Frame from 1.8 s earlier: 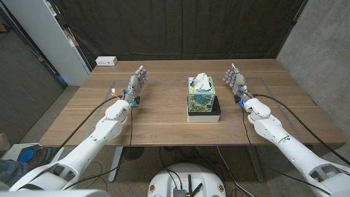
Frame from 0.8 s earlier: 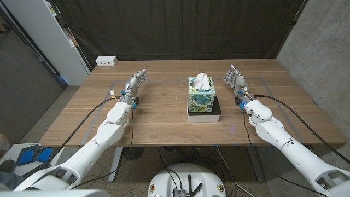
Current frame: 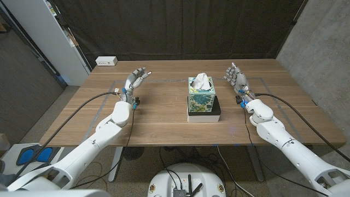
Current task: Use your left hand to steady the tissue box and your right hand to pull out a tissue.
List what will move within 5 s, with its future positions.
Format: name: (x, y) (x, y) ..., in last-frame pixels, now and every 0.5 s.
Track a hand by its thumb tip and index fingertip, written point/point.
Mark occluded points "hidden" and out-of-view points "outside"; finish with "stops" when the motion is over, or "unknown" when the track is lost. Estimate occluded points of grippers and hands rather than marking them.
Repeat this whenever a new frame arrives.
left robot hand: (151, 72)/(145, 68) (155, 74)/(145, 66) (156, 77)/(146, 68) (156, 81)/(145, 72) (155, 86)/(145, 76) (155, 91)/(144, 80) (155, 96)/(145, 84) (156, 99)/(146, 87) (159, 101)/(150, 87) (165, 102)/(157, 85) (172, 103)/(164, 82)

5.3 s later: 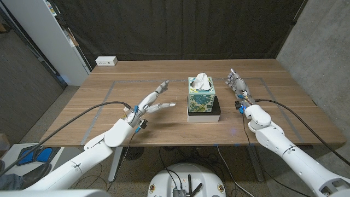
left robot hand: (176, 104)/(168, 81) (180, 102)/(176, 80) (184, 101)/(182, 80) (187, 100)/(185, 80) (188, 99)/(188, 80) (190, 99)/(189, 80) (191, 99)/(190, 80) (194, 100)/(191, 81) (196, 101)/(193, 83) (195, 100)/(193, 83) (194, 99)/(191, 82)
right robot hand: (231, 69)/(229, 74) (233, 70)/(230, 75) (234, 70)/(231, 76) (235, 70)/(231, 76) (235, 70)/(232, 76) (237, 71)/(233, 77) (238, 72)/(234, 78) (240, 73)/(236, 79) (242, 74)/(237, 80) stops

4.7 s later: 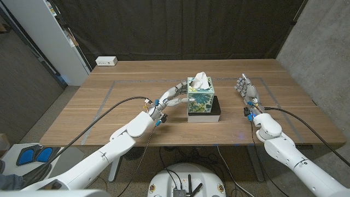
floral tissue box: (200, 95) (199, 94) (198, 92) (197, 89) (197, 85) stops
white tissue: (200, 82) (198, 80) (197, 78) (197, 75) (197, 70) stops
left robot hand: (195, 100)/(192, 83) (194, 98)/(190, 82) (193, 96)/(189, 80) (193, 93)/(188, 77) (192, 89)/(188, 73) stops
right robot hand: (243, 74)/(238, 79) (243, 74)/(238, 79) (243, 73)/(238, 79) (243, 72)/(238, 78) (243, 71)/(238, 76) (243, 70)/(238, 76) (244, 73)/(239, 79) (246, 78)/(240, 82) (248, 82)/(242, 85) (249, 82)/(242, 85) (251, 77)/(244, 81)

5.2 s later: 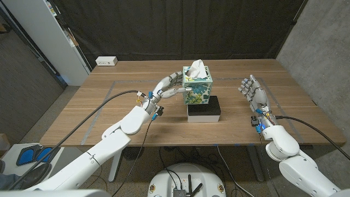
right robot hand: (252, 75)/(244, 79) (253, 68)/(246, 73) (257, 61)/(249, 66) (262, 51)/(254, 57) (263, 46)/(256, 52) (259, 48)/(257, 52) (253, 50)/(258, 50) (246, 54)/(258, 45) (242, 56)/(259, 43) (238, 57)/(253, 42) (230, 57)/(243, 41)

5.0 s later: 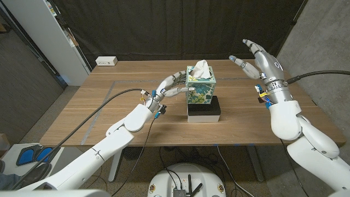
right robot hand: (230, 57)/(243, 41) (221, 58)/(233, 40) (214, 59)/(223, 40) (208, 62)/(214, 43) (206, 65)/(209, 47) (205, 67)/(206, 50) (205, 70)/(205, 55) (204, 71)/(205, 60) (204, 72)/(207, 63) stops

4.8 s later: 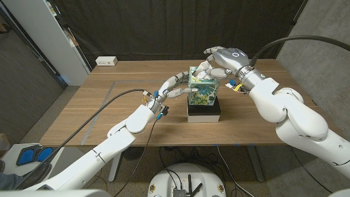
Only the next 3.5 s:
white tissue: (205, 71) (205, 70) (204, 68) (204, 66) (205, 64) (206, 61) (205, 59) (204, 56)
right robot hand: (206, 71)/(208, 65) (206, 68)/(207, 64) (205, 63)/(208, 59) (205, 57)/(209, 54) (207, 53)/(212, 49) (209, 48)/(215, 44) (210, 43)/(215, 40) (210, 38)/(215, 36)

